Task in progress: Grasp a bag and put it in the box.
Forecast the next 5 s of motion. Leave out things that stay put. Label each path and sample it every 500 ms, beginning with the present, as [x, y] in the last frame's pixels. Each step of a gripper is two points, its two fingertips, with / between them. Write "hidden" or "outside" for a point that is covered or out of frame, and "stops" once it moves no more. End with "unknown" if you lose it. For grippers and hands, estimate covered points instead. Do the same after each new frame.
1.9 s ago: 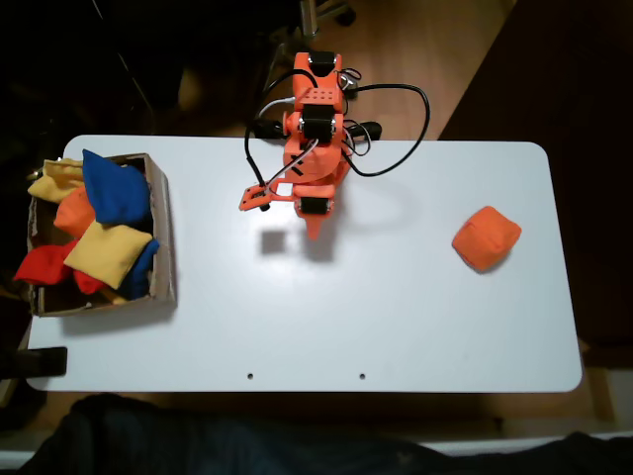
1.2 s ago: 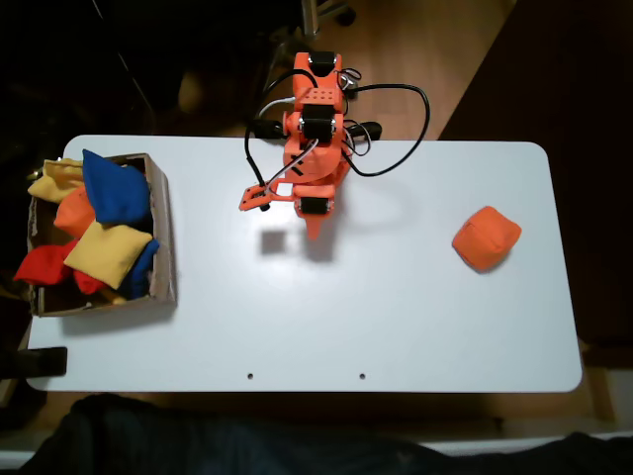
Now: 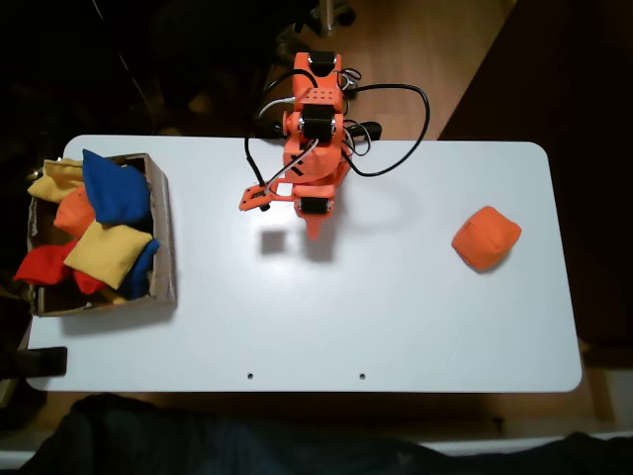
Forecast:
gripper: [314, 239]/[314, 239] [314, 239]/[314, 239] [315, 239]/[315, 239] [320, 239]/[320, 239] [328, 242]/[328, 242] [341, 242]/[341, 242] [359, 246]/[359, 246] [389, 256]/[389, 256] [422, 269]/[422, 269] [474, 266]/[474, 266] [524, 234]/[524, 234]

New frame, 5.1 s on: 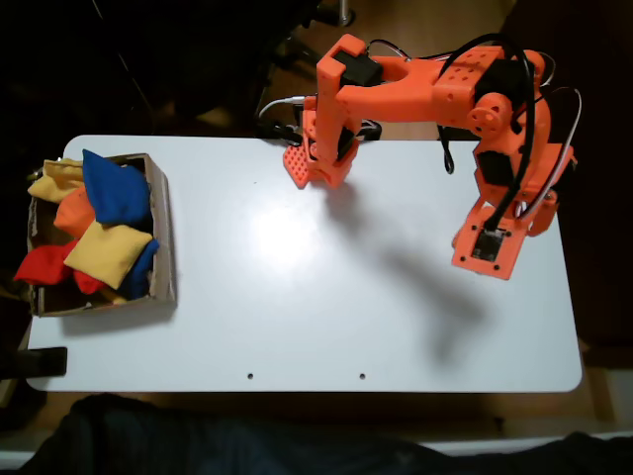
gripper: [530, 233]/[530, 233] [547, 228]/[547, 228] [532, 228]/[541, 227] [493, 224]/[530, 218] [493, 226]/[535, 218] [481, 231]/[519, 222] [475, 235]/[511, 227] [471, 238]/[505, 230] [487, 230]/[529, 221] [474, 225]/[529, 214] [467, 233]/[517, 226]

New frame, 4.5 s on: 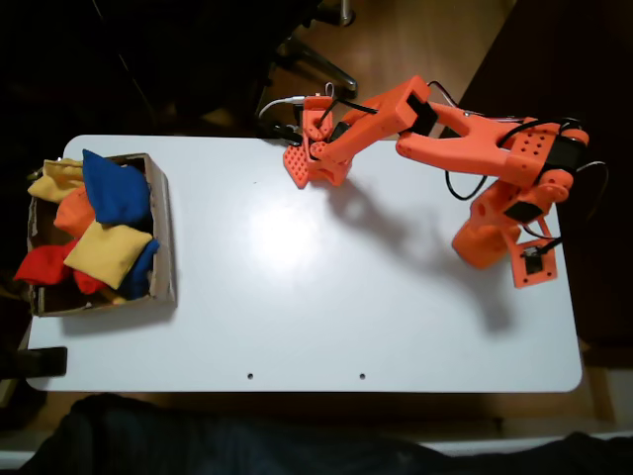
orange bean bag: [487, 238] [486, 238] [485, 238] [484, 239] [479, 240] [477, 240] [494, 246] [489, 267] [438, 273] [347, 266] [270, 239]
gripper: [474, 225]/[529, 214] [467, 233]/[517, 226] [464, 239]/[513, 235] [467, 242]/[490, 241] [466, 240]/[481, 240] [470, 238]/[485, 238] [486, 242]/[503, 243] [475, 251]/[496, 256] [432, 256]/[453, 265] [342, 249]/[354, 262] [269, 233]/[273, 247]

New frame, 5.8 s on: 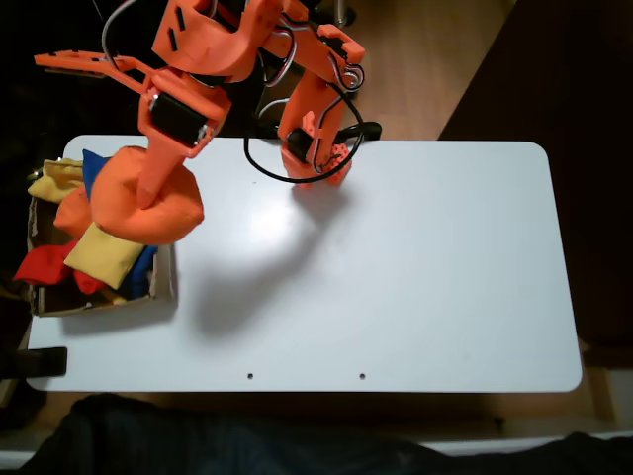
orange bean bag: [146, 196] [91, 177] [58, 174] [47, 182] [29, 188] [21, 195] [18, 199] [17, 198] [19, 204] [25, 217] [45, 225]
gripper: [157, 194]/[147, 204] [99, 173]/[82, 179] [72, 174]/[51, 179] [63, 183]/[42, 189] [37, 188]/[13, 194] [11, 191]/outside [14, 199]/outside [16, 199]/outside [17, 202]/outside [21, 219]/outside [55, 231]/[37, 239]

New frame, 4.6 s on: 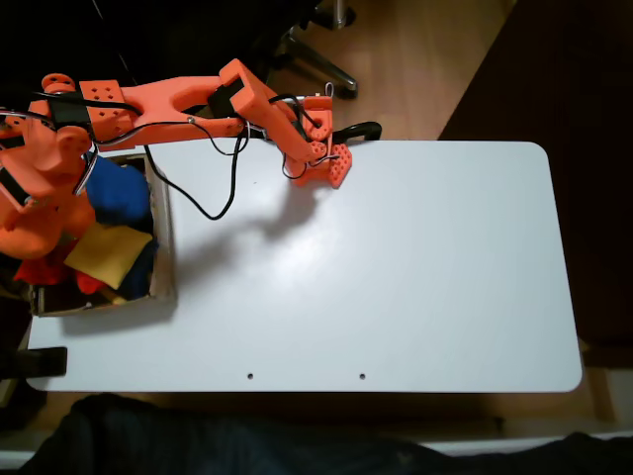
orange bean bag: [26, 220] [49, 227] [39, 237] [34, 242] stops
gripper: [21, 221]/outside [59, 231]/[41, 240] [70, 228]/outside [73, 221]/outside [96, 224]/outside [119, 220]/[5, 232] [158, 226]/[56, 219] [226, 237]/[166, 226] [296, 242]/[279, 233] [322, 258]/[321, 257] [326, 255]/[326, 255]

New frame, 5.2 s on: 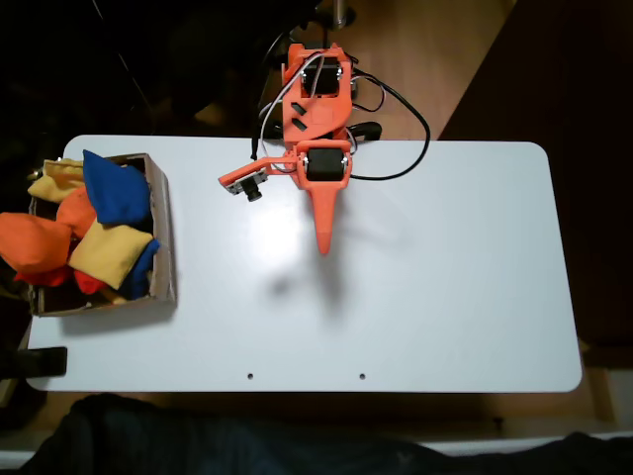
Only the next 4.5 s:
gripper: [325, 255]/[325, 255] [325, 257]/[325, 257] [326, 259]/[326, 259] [326, 261]/[326, 261] [326, 256]/[326, 256] [324, 241]/[324, 241] stops

